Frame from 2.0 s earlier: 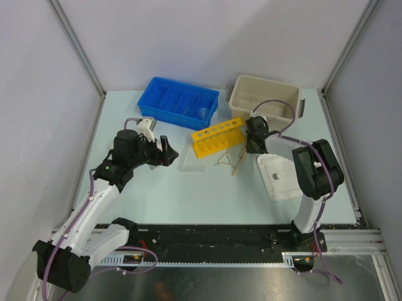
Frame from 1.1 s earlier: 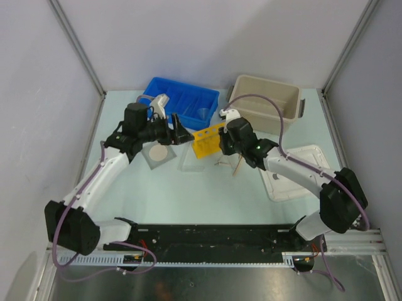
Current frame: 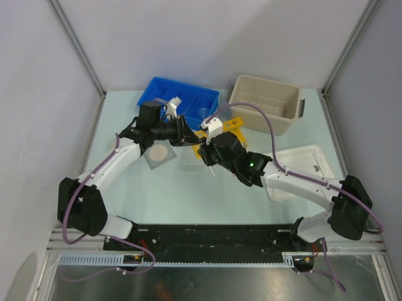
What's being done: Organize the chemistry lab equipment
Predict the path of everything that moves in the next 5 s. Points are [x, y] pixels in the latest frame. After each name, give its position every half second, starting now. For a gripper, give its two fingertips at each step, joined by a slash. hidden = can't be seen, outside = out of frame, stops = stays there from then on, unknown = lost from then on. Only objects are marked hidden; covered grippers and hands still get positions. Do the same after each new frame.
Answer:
short glass test tube: [207, 162] [207, 161] [209, 141] [212, 129] [211, 127] [211, 129] [209, 132] stops
robot's left gripper: [199, 142]/[201, 141] [200, 141]/[202, 140] [207, 127]/[208, 127] [216, 111]/[218, 112] [212, 110]/[214, 111] [212, 112]/[215, 113] [212, 117]/[214, 118] [211, 118]/[213, 119] [211, 117]/[213, 118] stops
robot's right gripper: [199, 151]/[202, 149] [199, 152]/[205, 149] [208, 159]/[227, 150] [230, 160]/[251, 153] [240, 156]/[261, 152] [239, 157]/[260, 153] [239, 158]/[260, 154] stops

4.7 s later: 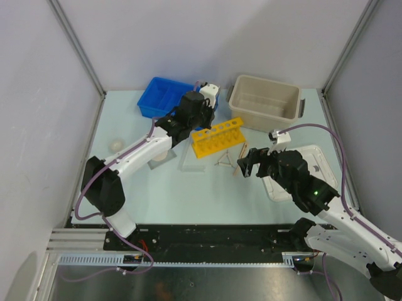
short glass test tube: [207, 132] [208, 134] [209, 136] [212, 138] stops
robot's left gripper: [211, 115]/[214, 116] [212, 115]/[214, 116] [212, 123]/[215, 125] [210, 124]/[219, 128] [178, 113]/[197, 114] [154, 149]/[169, 144] [150, 155]/[166, 151] [150, 157]/[165, 152] [151, 157]/[165, 153] [155, 160]/[166, 157] [158, 164]/[168, 160]
robot's right gripper: [239, 160]/[259, 156] [239, 160]/[259, 156] [239, 160]/[260, 156] [240, 161]/[260, 157] [232, 165]/[252, 161] [211, 174]/[229, 168] [194, 173]/[209, 164] [191, 174]/[204, 162] [192, 178]/[203, 166] [191, 181]/[197, 174] [190, 181]/[193, 178]

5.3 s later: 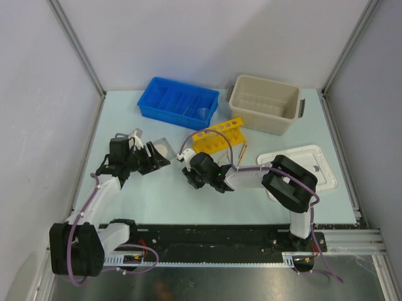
short glass test tube: hidden [189, 174] [185, 173] [182, 174] [182, 174] [184, 168] [191, 152] [202, 137] [203, 135] [201, 137] [202, 139]
robot's left gripper: [160, 166]/[169, 162] [163, 171]/[172, 165] [168, 170]/[176, 163] [173, 166]/[179, 161] [176, 167]/[179, 163] [177, 166]/[179, 164] [188, 153]/[190, 152] [198, 120]/[201, 121] [199, 122]/[202, 123] [199, 126]/[203, 127] [202, 129]/[205, 130]
robot's right gripper: [190, 181]/[193, 178] [190, 179]/[193, 176] [185, 175]/[188, 172] [183, 178]/[186, 175] [183, 178]/[186, 175] [184, 178]/[187, 175] [185, 177]/[200, 164] [219, 164]/[238, 154] [240, 159]/[260, 153] stops

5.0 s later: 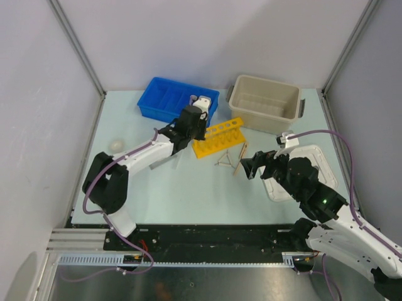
long glass test tube: [180, 153] [180, 153] [180, 153] [180, 153] [181, 154] [183, 158] [185, 164] [189, 172] [194, 178] [199, 184] [201, 185]
robot's left gripper: [201, 129]/[205, 130] [199, 133]/[206, 136] [181, 128]/[191, 129] [173, 148]/[182, 147] [177, 158]/[185, 157] [179, 160]/[184, 160] [181, 169]/[184, 169] [184, 188]/[187, 188] [188, 195]/[191, 195] [193, 195]/[195, 196] [197, 194]/[199, 195]
robot's right gripper: [242, 159]/[263, 153] [244, 161]/[265, 155] [243, 161]/[263, 156] [243, 162]/[263, 157] [244, 163]/[264, 157] [243, 164]/[263, 158] [241, 164]/[261, 160] [229, 171]/[247, 169] [217, 176]/[233, 177] [211, 172]/[221, 174] [211, 166]/[218, 169]

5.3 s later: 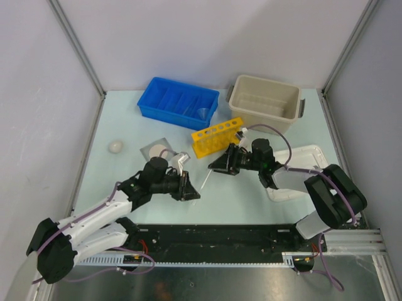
long glass test tube: [203, 186] [213, 172] [224, 157] [235, 141] [231, 133] [227, 128] [221, 128] [218, 131] stops
robot's left gripper: [198, 195]/[200, 195] [198, 195]/[201, 196] [194, 192]/[207, 196] [195, 175]/[208, 181] [179, 170]/[195, 178] [175, 169]/[192, 178] [175, 169]/[192, 177] [175, 169]/[192, 177] [174, 168]/[192, 177] [171, 166]/[189, 174] [161, 161]/[181, 168]
robot's right gripper: [209, 165]/[213, 168] [209, 165]/[210, 166] [222, 156]/[223, 157] [241, 131]/[243, 132] [240, 113]/[244, 112] [229, 111]/[232, 110] [221, 111]/[225, 110] [216, 119]/[220, 117] [209, 127]/[219, 123] [228, 122]/[242, 122] [238, 144]/[249, 148]

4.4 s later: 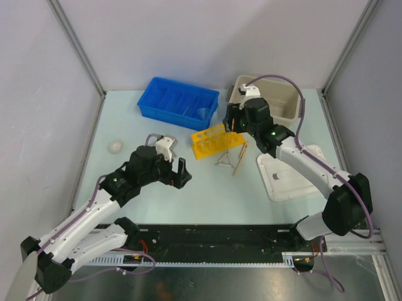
wooden test tube clamp: [241, 159] [241, 159] [241, 159] [242, 159] [248, 150] [269, 120] [274, 115] [279, 111] [278, 109] hidden [265, 114]
robot's left gripper: [173, 167]/[190, 175] [162, 161]/[182, 168] [159, 160]/[180, 167] stops
robot's right gripper: [225, 121]/[238, 119] [237, 140]/[248, 143] [239, 159]/[246, 162] [241, 160]/[243, 160] [245, 152]/[245, 152] [269, 118]/[269, 119] [281, 106]/[282, 106] [274, 101]/[275, 104] [267, 100]/[272, 105] [227, 134]/[235, 134] [224, 159]/[231, 158]

